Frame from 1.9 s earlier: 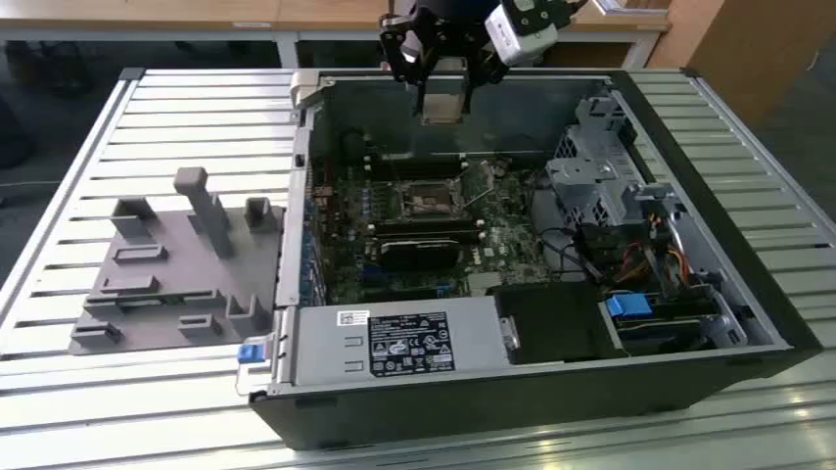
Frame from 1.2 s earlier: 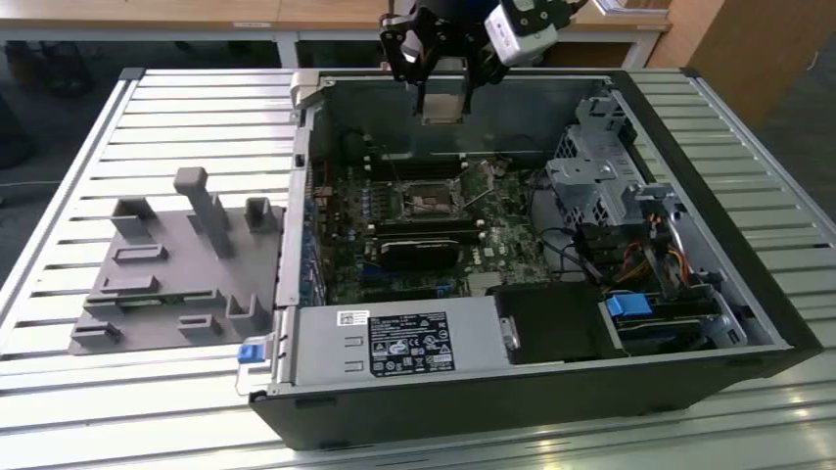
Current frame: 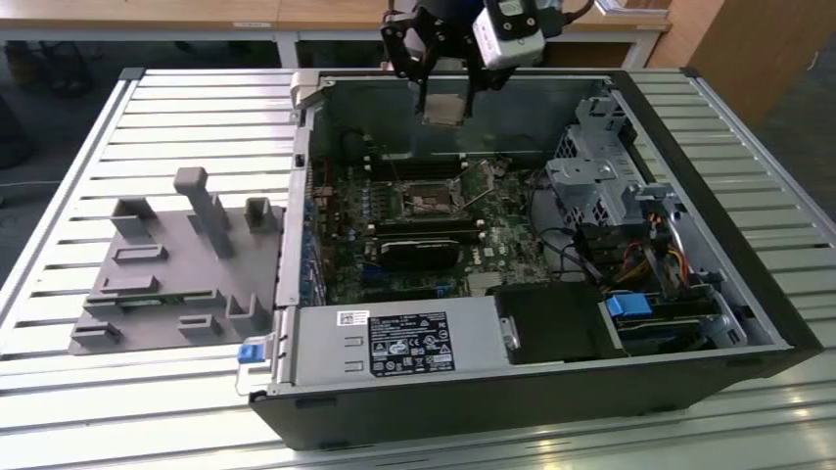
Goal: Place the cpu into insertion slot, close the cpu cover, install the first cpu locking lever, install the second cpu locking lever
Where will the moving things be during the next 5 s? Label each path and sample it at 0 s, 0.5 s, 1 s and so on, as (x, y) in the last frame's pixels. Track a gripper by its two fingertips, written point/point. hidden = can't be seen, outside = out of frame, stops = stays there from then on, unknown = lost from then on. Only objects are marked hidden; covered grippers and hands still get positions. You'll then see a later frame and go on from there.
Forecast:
square silver CPU: (444, 110) (445, 111) (445, 112) (444, 115) (444, 118) (445, 122) (445, 125) (445, 129) (445, 132) stops
gripper: (466, 136)/(427, 134) (468, 138)/(429, 133) (468, 140)/(430, 133) (468, 144)/(430, 136) (469, 149)/(432, 139) (469, 153)/(433, 142) (469, 158)/(435, 144) (469, 162)/(437, 146) (469, 165)/(438, 148) (466, 167)/(436, 149) (462, 168)/(433, 150)

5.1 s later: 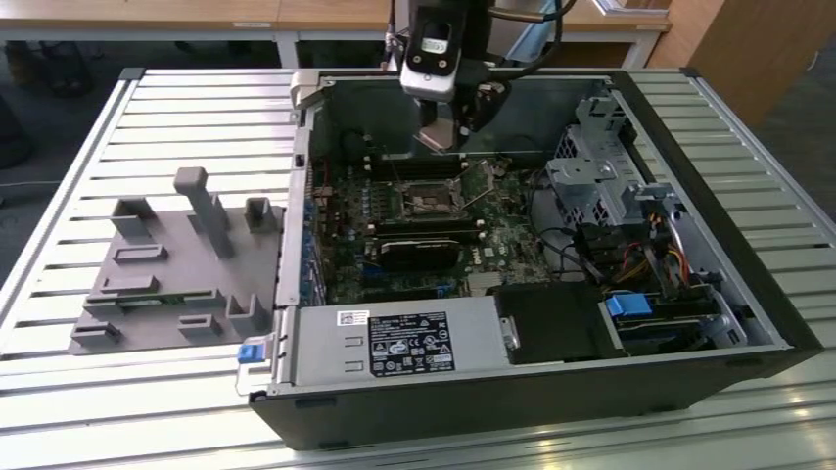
square silver CPU: (439, 136) (440, 138) (440, 141) (441, 143) (442, 145) (442, 147) (443, 149) (442, 150) stops
gripper: (462, 169)/(433, 150) (462, 172)/(436, 152) (462, 175)/(438, 153) (462, 178)/(441, 155) (462, 181)/(443, 156) (461, 184)/(445, 158) (461, 187)/(448, 160) (460, 190)/(450, 163) (458, 192)/(450, 165) stops

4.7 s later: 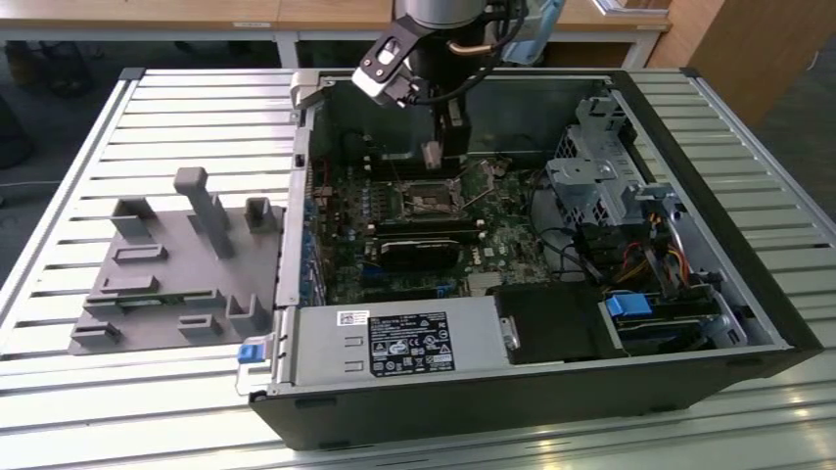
square silver CPU: (441, 154) (441, 158) (440, 162) (439, 167) (437, 171) (436, 175) (435, 178) (434, 182) (433, 186) stops
gripper: (454, 191)/(447, 165) (452, 194)/(445, 168) (452, 199)/(445, 174) (451, 203)/(445, 178) (449, 206)/(443, 182) (445, 210)/(440, 185) (444, 212)/(438, 188) (442, 216)/(436, 192) (441, 220)/(435, 197) stops

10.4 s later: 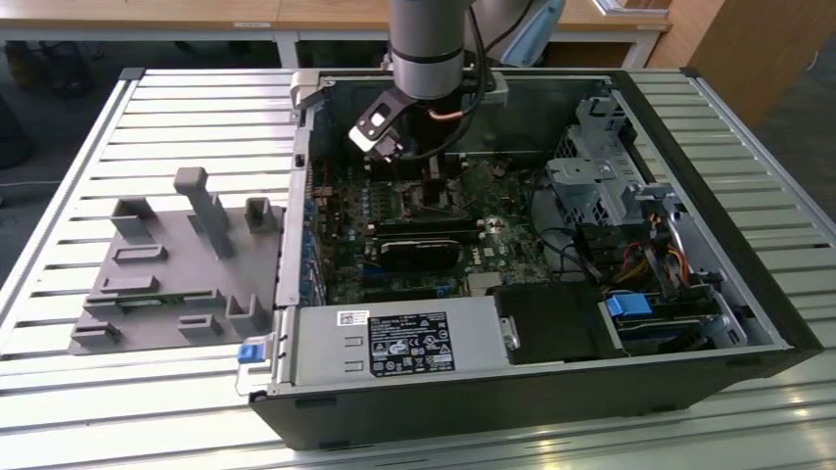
gripper: (436, 224)/(433, 207) (436, 219)/(434, 212) (435, 215)/(435, 215) (435, 215)/(435, 215) (435, 215)/(434, 214) (435, 214)/(434, 214) (435, 212)/(435, 211) (435, 209)/(435, 208) (434, 204)/(434, 204) (435, 195)/(435, 194) (435, 186)/(435, 185)

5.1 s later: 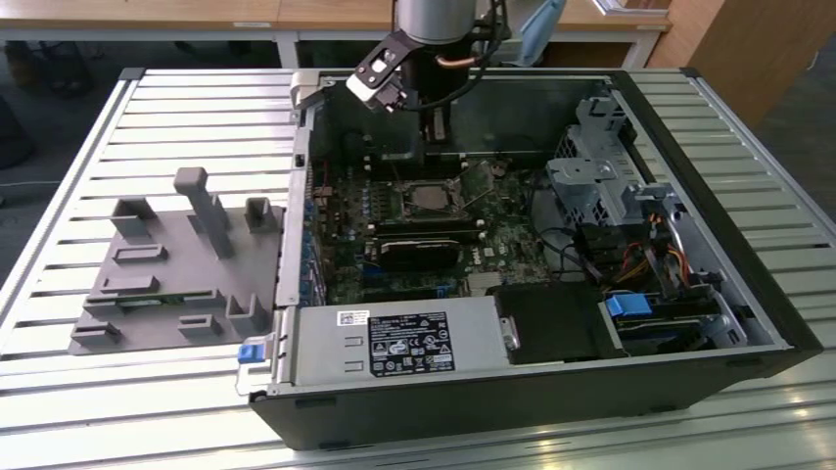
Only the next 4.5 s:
gripper: (435, 186)/(435, 185) (436, 190)/(436, 189) (438, 191)/(438, 190) (442, 190)/(442, 189) (447, 189)/(447, 189) (456, 189)/(455, 188) (456, 187)/(456, 186) (461, 186)/(461, 186) (470, 186)/(470, 186) (474, 186)/(474, 186)

